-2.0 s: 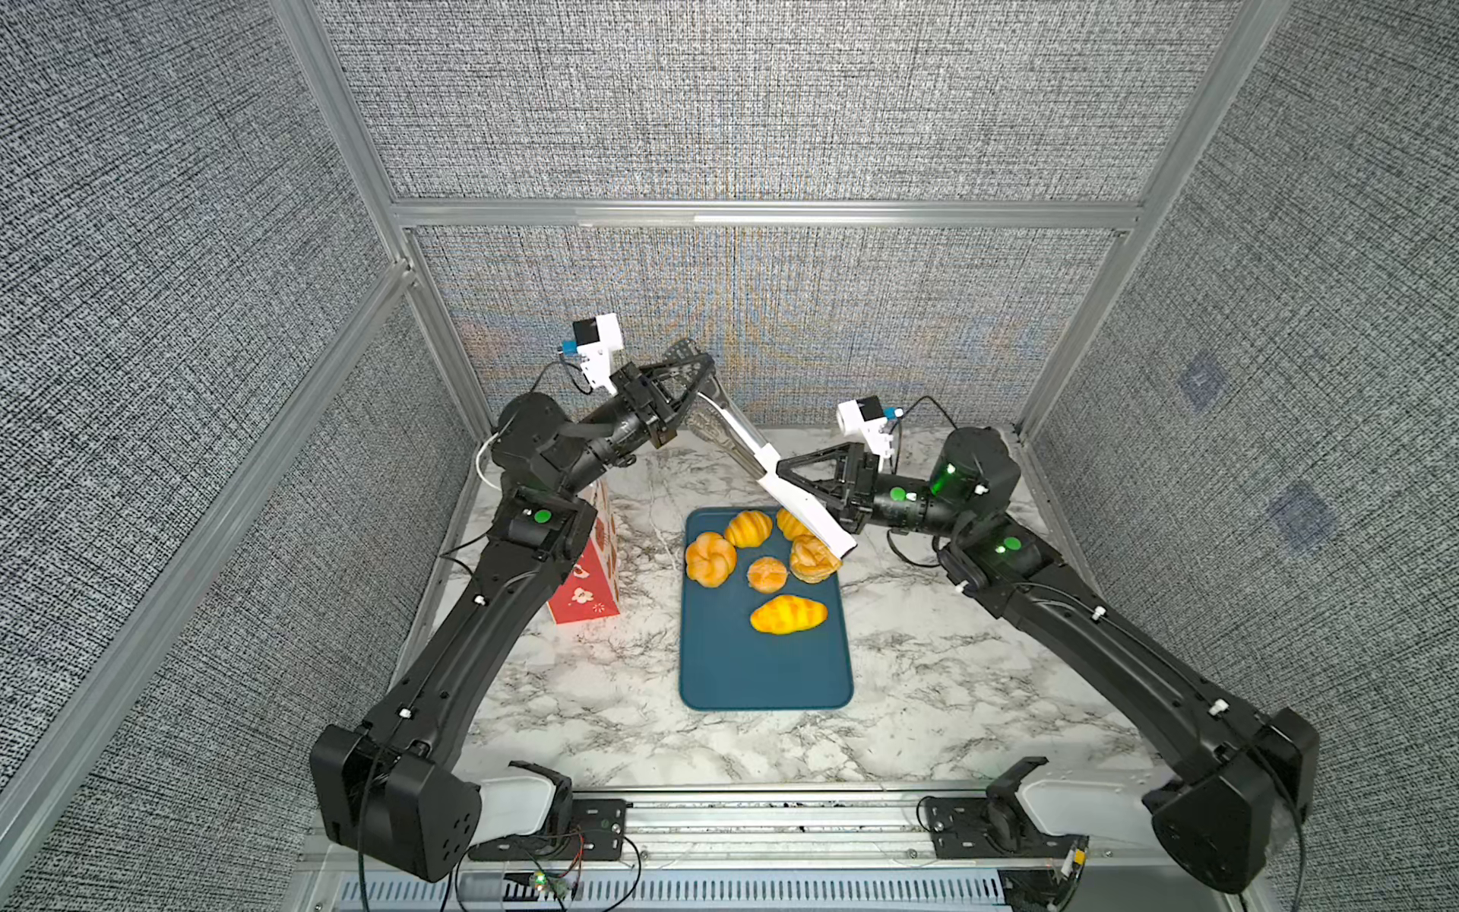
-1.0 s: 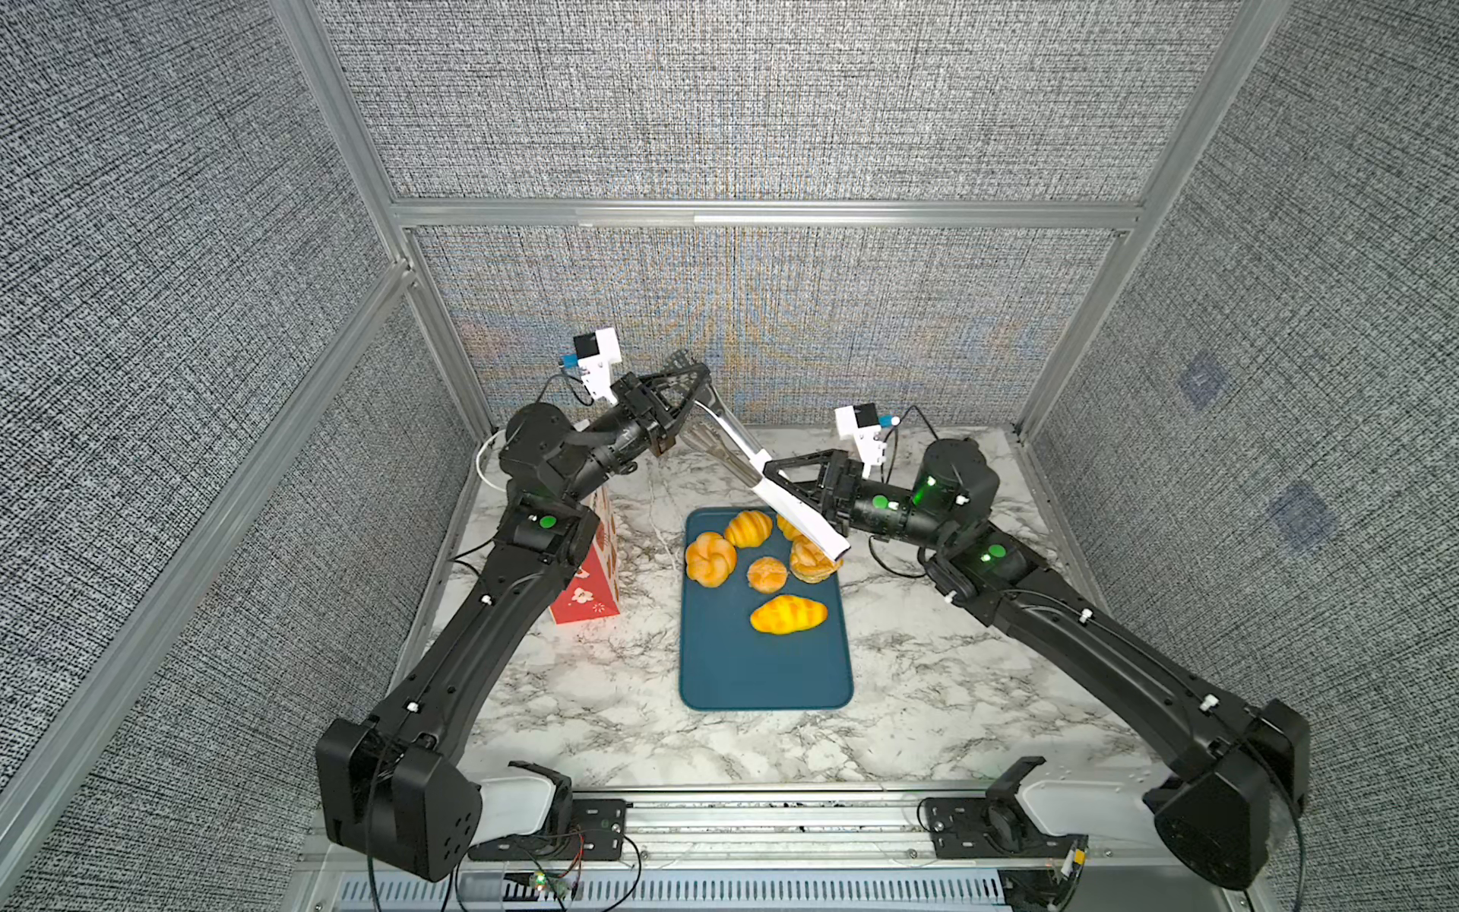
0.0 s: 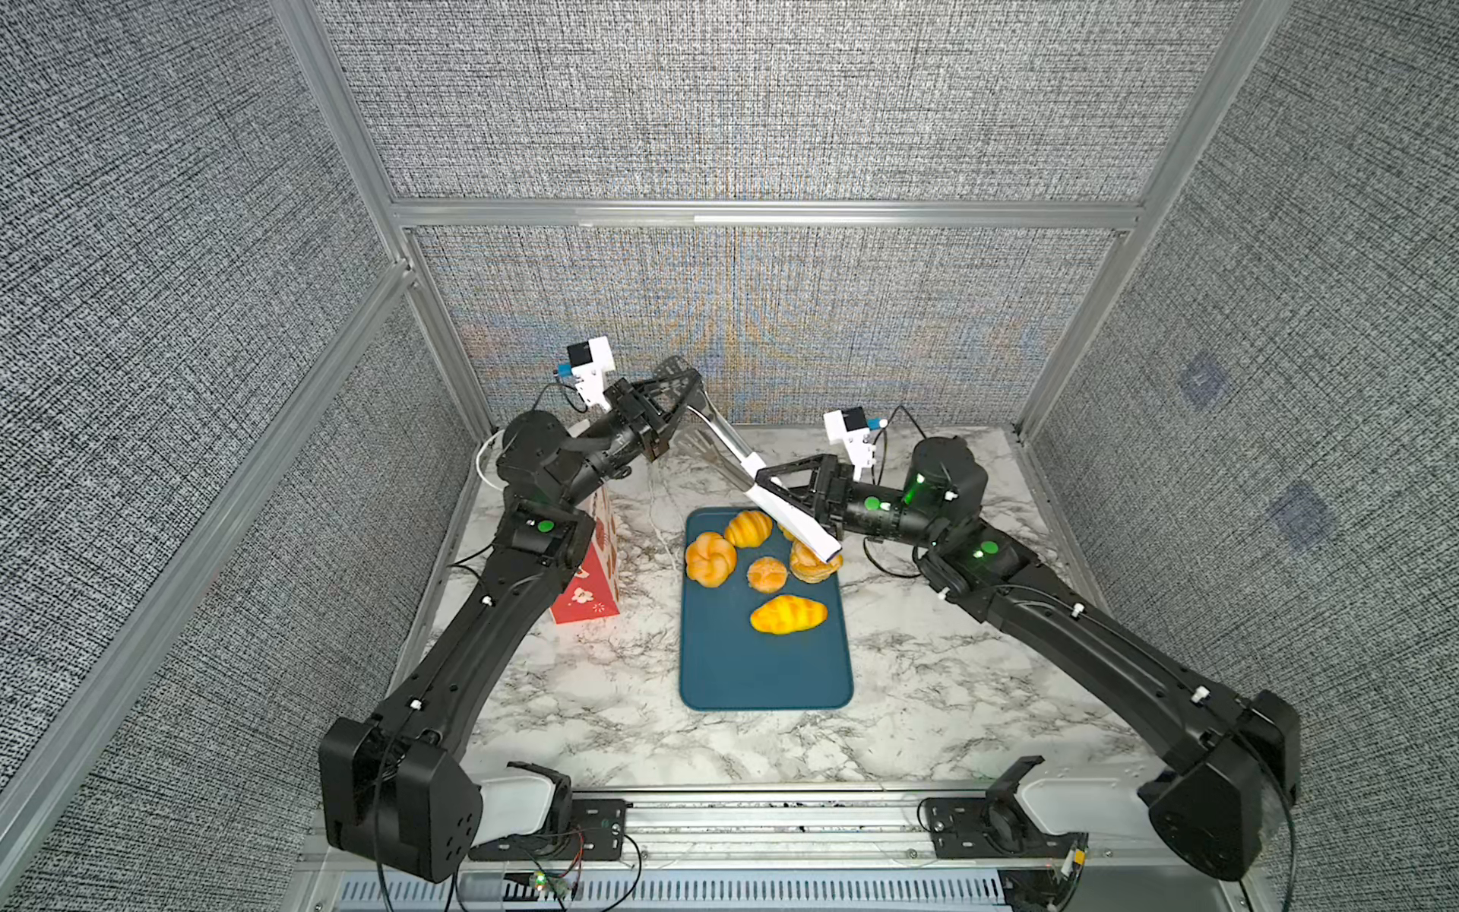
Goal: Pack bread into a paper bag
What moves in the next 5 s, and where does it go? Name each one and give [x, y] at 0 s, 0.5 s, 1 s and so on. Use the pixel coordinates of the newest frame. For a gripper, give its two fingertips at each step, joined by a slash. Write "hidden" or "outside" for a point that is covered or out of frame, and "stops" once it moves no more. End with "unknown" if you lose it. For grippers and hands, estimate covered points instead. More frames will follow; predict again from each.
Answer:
metal tongs with white handle: [757, 465] [755, 467] [755, 472] [756, 474] [757, 477] [757, 478] [757, 478] [758, 476] [759, 475] [771, 472] [790, 467]
robot's left gripper: [696, 375]/[696, 373] [697, 377]/[697, 375] [696, 381]/[696, 379] [697, 383]/[697, 381] [698, 385]/[698, 383] [699, 386]/[699, 384] [700, 390]/[700, 388] [699, 392]/[698, 390] [694, 402]/[692, 371] [690, 407]/[690, 372] [671, 400]/[682, 369]

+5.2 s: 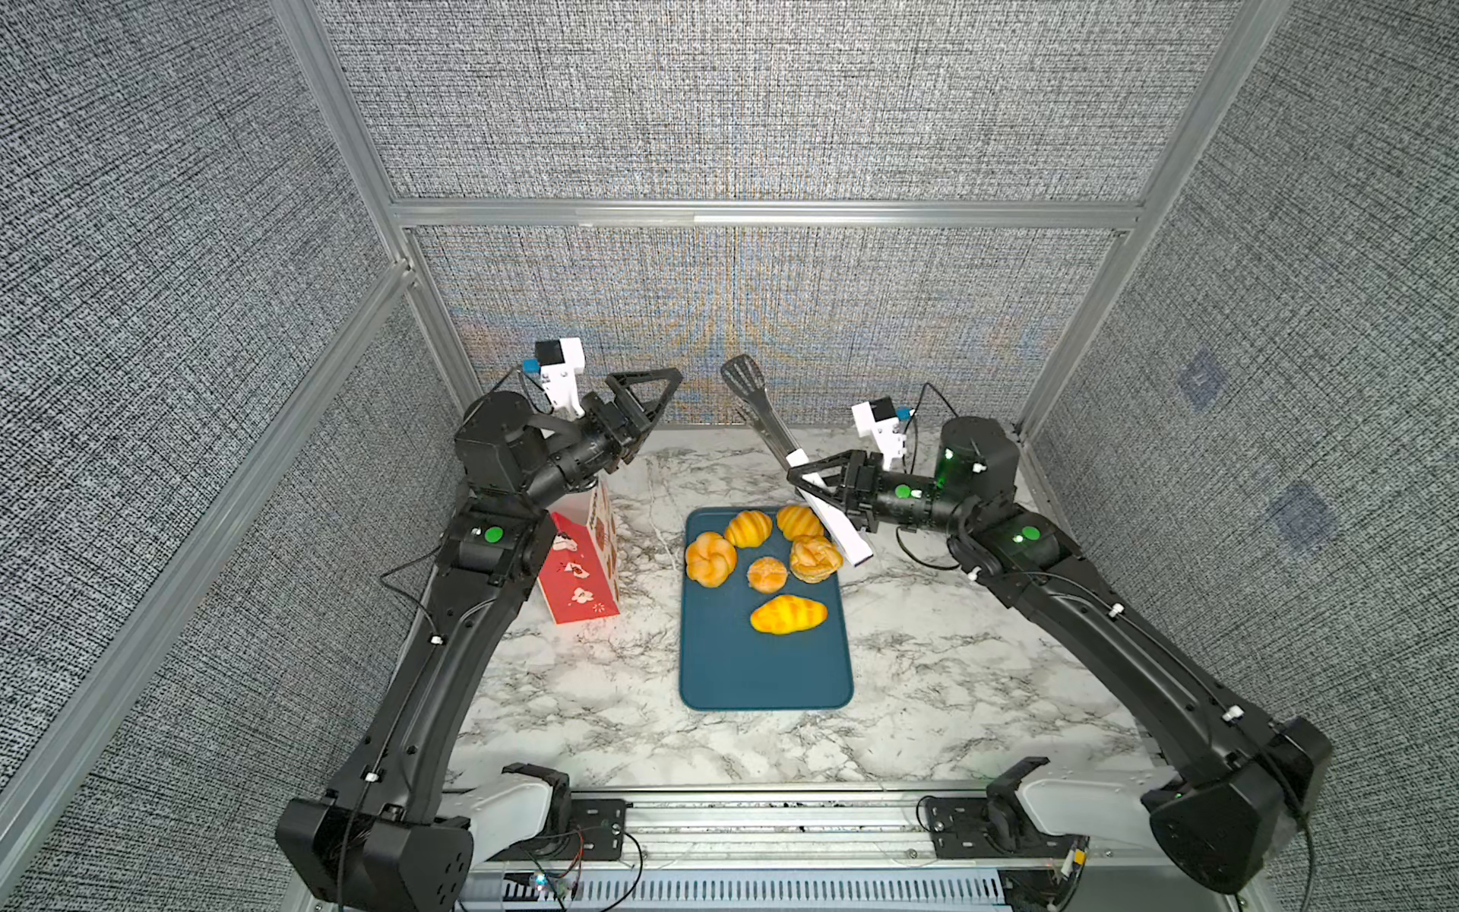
metal tongs with white handle: [798, 465] [793, 458] [782, 454] [782, 449] [778, 445] [775, 440] [785, 440] [790, 439] [794, 438] stops
robot's left gripper: [660, 404]/[677, 374] [619, 410]/[657, 382] [540, 463]/[599, 437] [473, 497]/[554, 471] [479, 503]/[554, 480] [467, 557]/[533, 532] [475, 542]/[536, 516] [485, 538]/[532, 518] [501, 528]/[527, 515] [517, 523]/[532, 515] [538, 518]/[542, 516]
robot's right gripper: [788, 475]/[795, 488] [785, 470]/[794, 482] [776, 463]/[786, 474] [778, 458]/[786, 469] [773, 455]/[781, 466] [774, 451]/[782, 462] [784, 450]/[791, 462] [790, 447]/[797, 458] stops

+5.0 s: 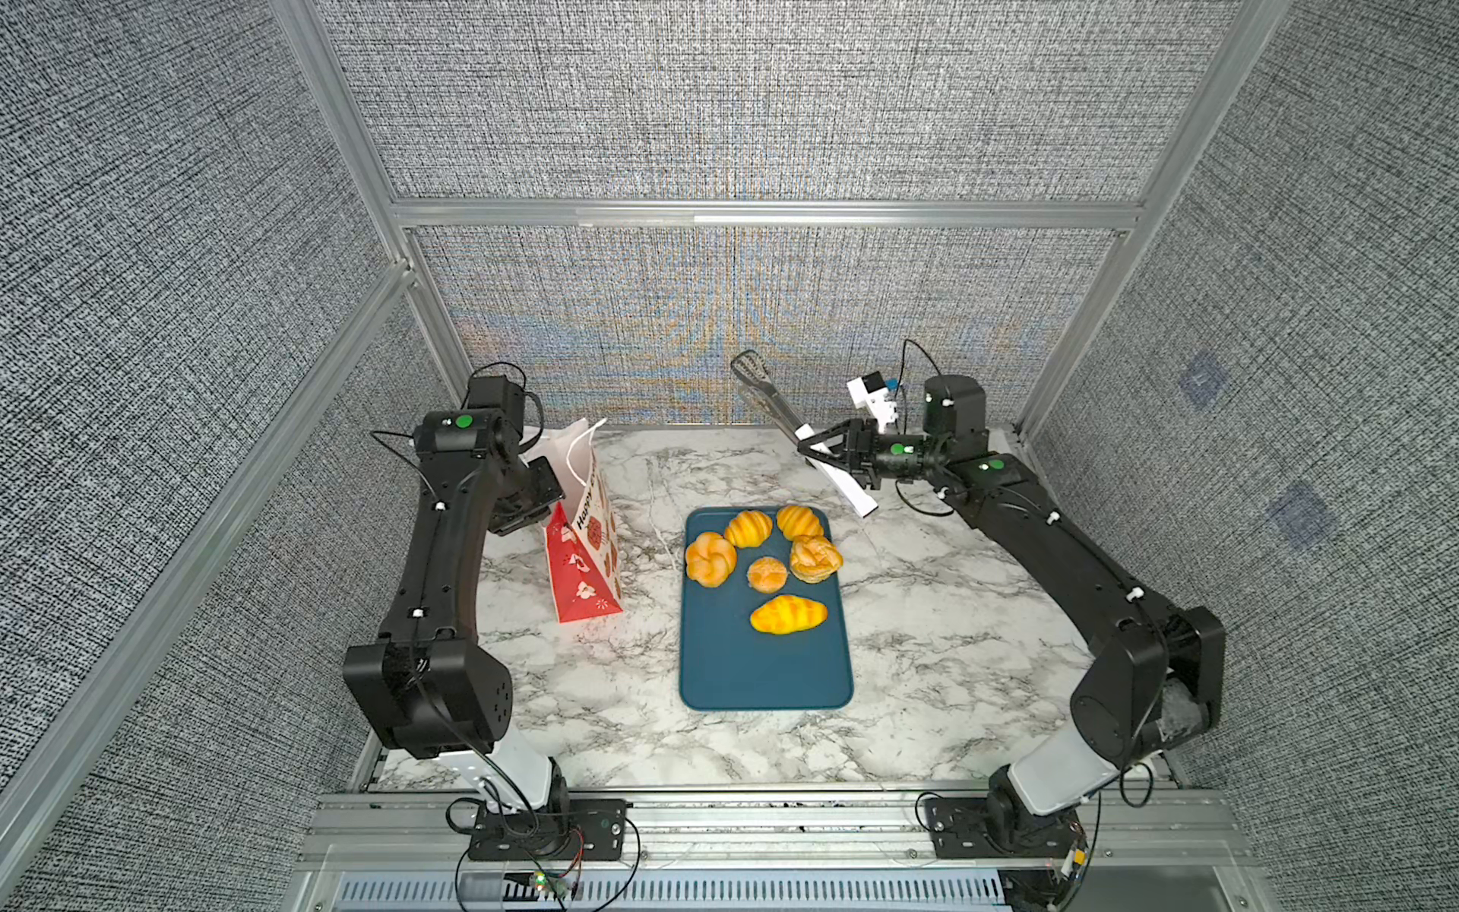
metal tongs with white handle: [802, 435] [802, 435] [803, 435] [812, 463] [835, 507] [859, 552] [868, 574] [866, 581] [869, 581] [873, 597] [868, 596]
red and white paper bag: [574, 524] [566, 508] [568, 522] [560, 542] [570, 552] [580, 562] stops
robot's left gripper: [538, 518]/[542, 516] [529, 506]/[532, 505] [529, 529]/[533, 528] [512, 532]/[516, 532] [517, 550]/[521, 550] [532, 549]/[536, 549] [539, 546]/[542, 547] stops
robot's right gripper: [798, 447]/[805, 459] [798, 449]/[806, 461] [798, 444]/[808, 453] [807, 476]/[821, 482] [836, 523]/[855, 530] [847, 565]/[869, 573] [856, 593]/[878, 602] [852, 597]/[874, 608] [857, 591]/[877, 603] [860, 603]/[881, 615] [854, 604]/[874, 616]

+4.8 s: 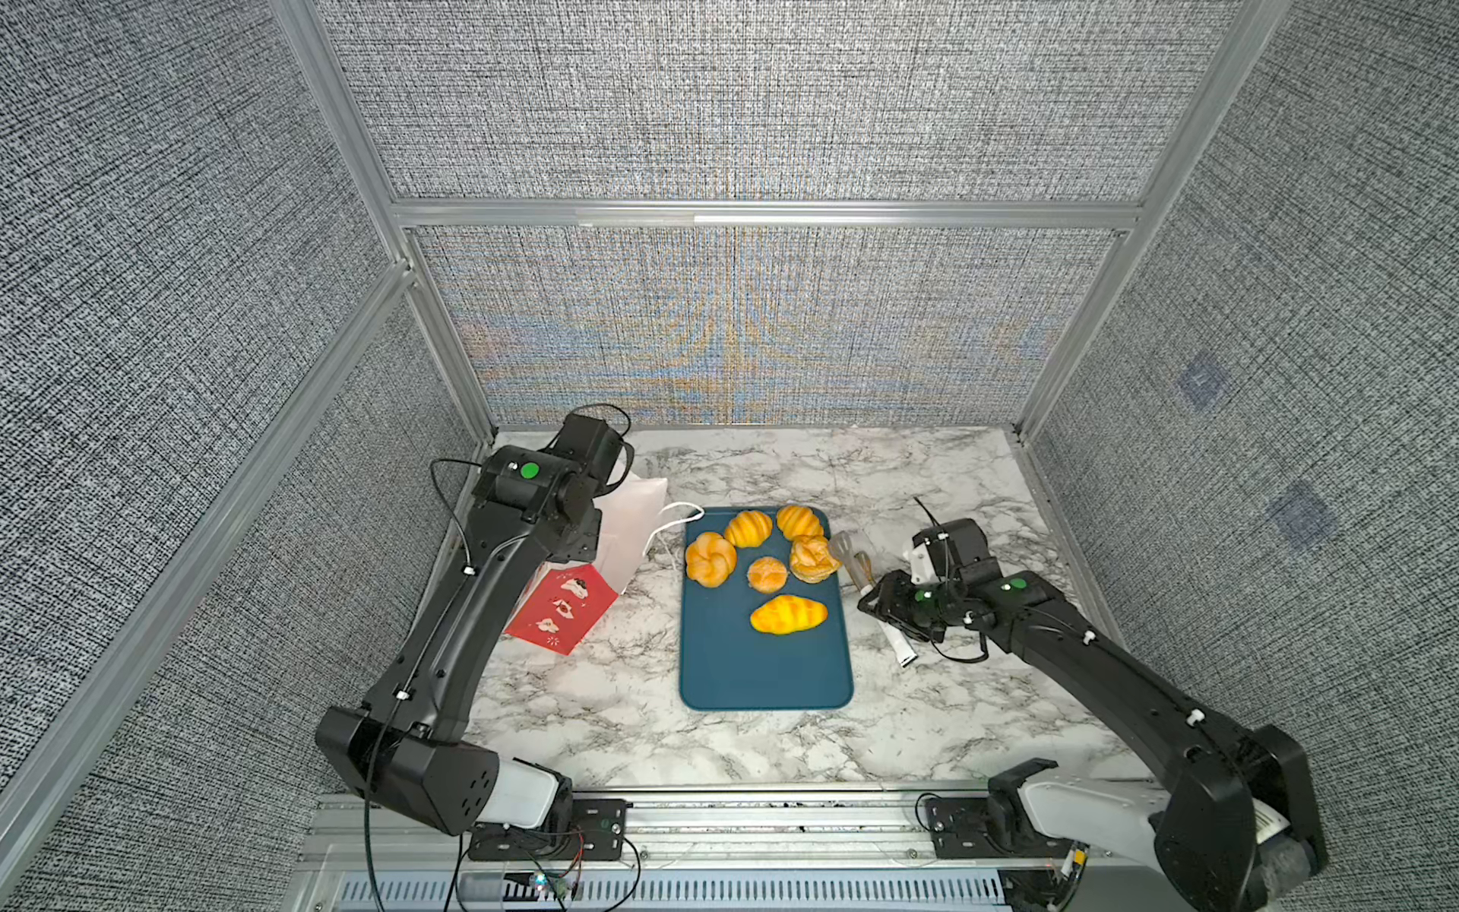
metal tongs with white handle: [873, 597] [860, 594] [855, 596] [853, 599] [853, 598] [853, 599] [853, 601] [844, 604] [843, 606] [842, 603] [841, 593]
robot's right gripper: [859, 606]/[879, 617] [845, 600]/[865, 611] [840, 605]/[856, 614] [840, 609]/[853, 616] [840, 608]/[856, 615] [839, 608]/[859, 617] [839, 615]/[860, 624] [830, 614]/[851, 622] [830, 614]/[845, 620] [830, 610]/[843, 616] [833, 601]/[845, 605]

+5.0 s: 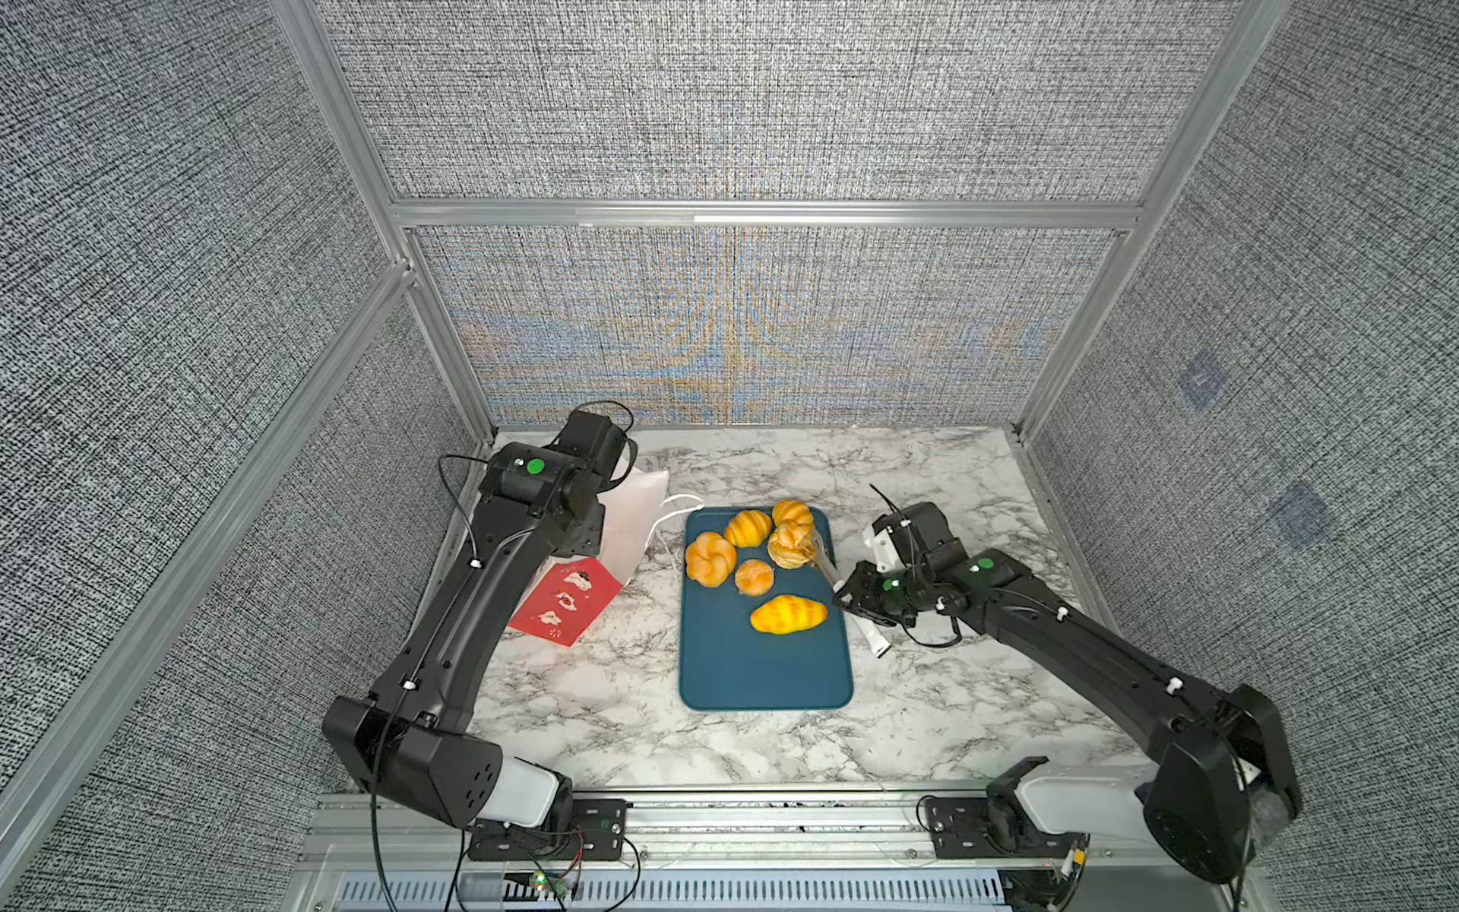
metal tongs with white handle: [841, 593] [846, 579] [846, 561] [823, 534] [775, 520] [734, 540] [719, 556] [713, 550] [728, 538] [755, 523] [782, 508]
flaky golden pastry: [791, 545] [796, 520] [793, 497] [761, 461] [702, 447] [654, 472] [642, 504] [631, 532] hidden hidden hidden
robot's right gripper: [833, 601]/[845, 605] [839, 584]/[849, 588] [839, 568]/[849, 572] [817, 537]/[827, 540] [773, 528]/[783, 530] [727, 549]/[738, 549] [713, 568]/[724, 567] [707, 567]/[722, 566] [703, 561]/[722, 560] [730, 535]/[749, 535] [773, 515]/[793, 513]

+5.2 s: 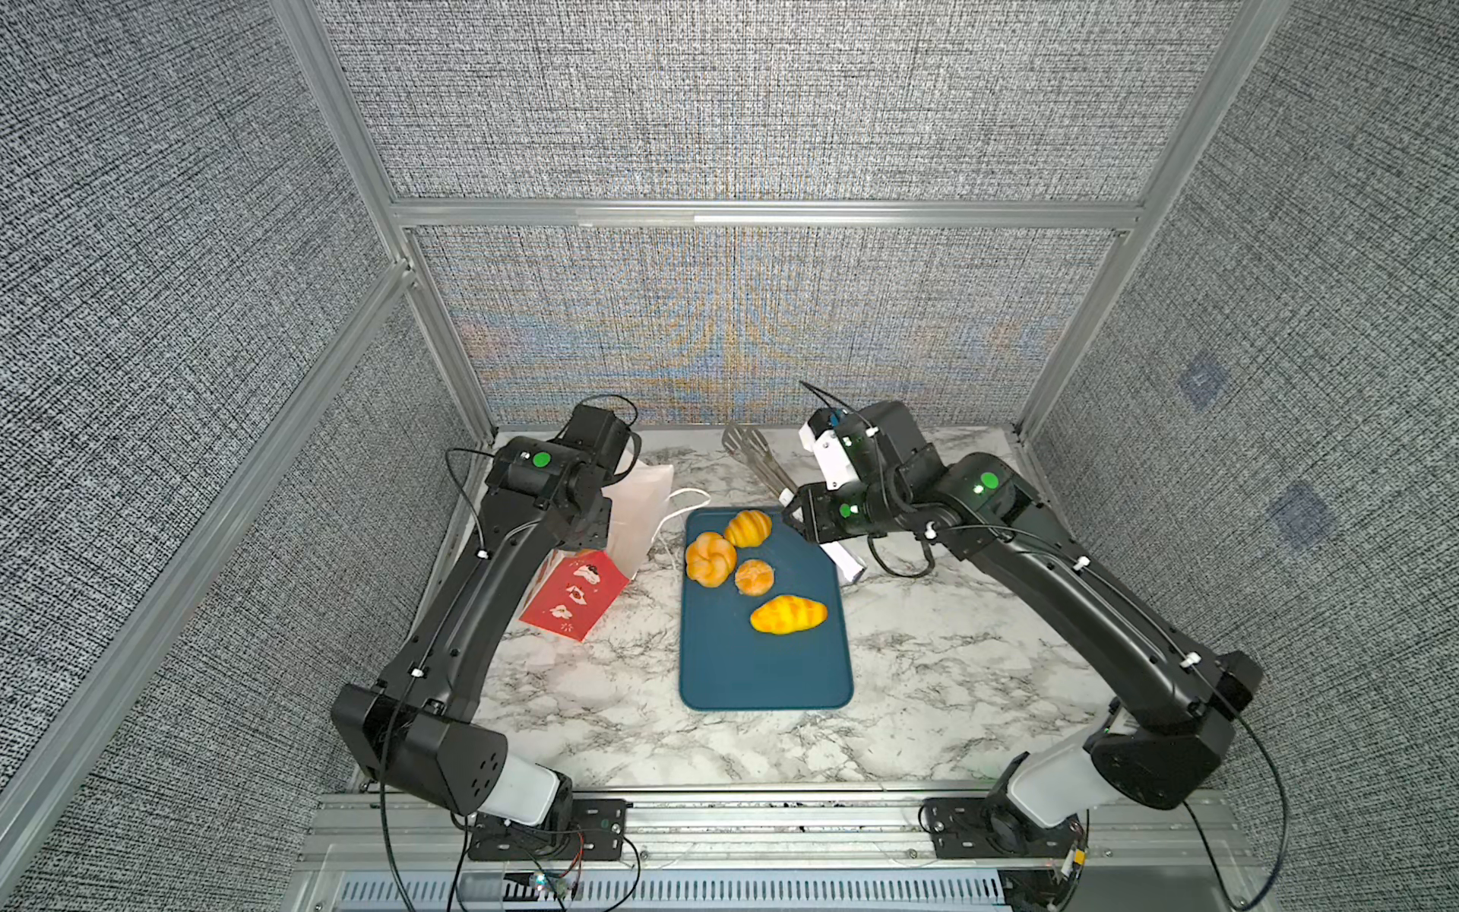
metal tongs with white handle: [793, 502] [822, 517] [839, 522] [847, 522] stops
robot's right gripper: [785, 515]/[805, 512] [814, 527]/[836, 520] [831, 540]/[852, 532] [844, 539]/[863, 531] [852, 538]/[871, 531] [853, 538]/[874, 531] [847, 542]/[868, 535] [849, 539]/[871, 533] [846, 549]/[868, 542] stops

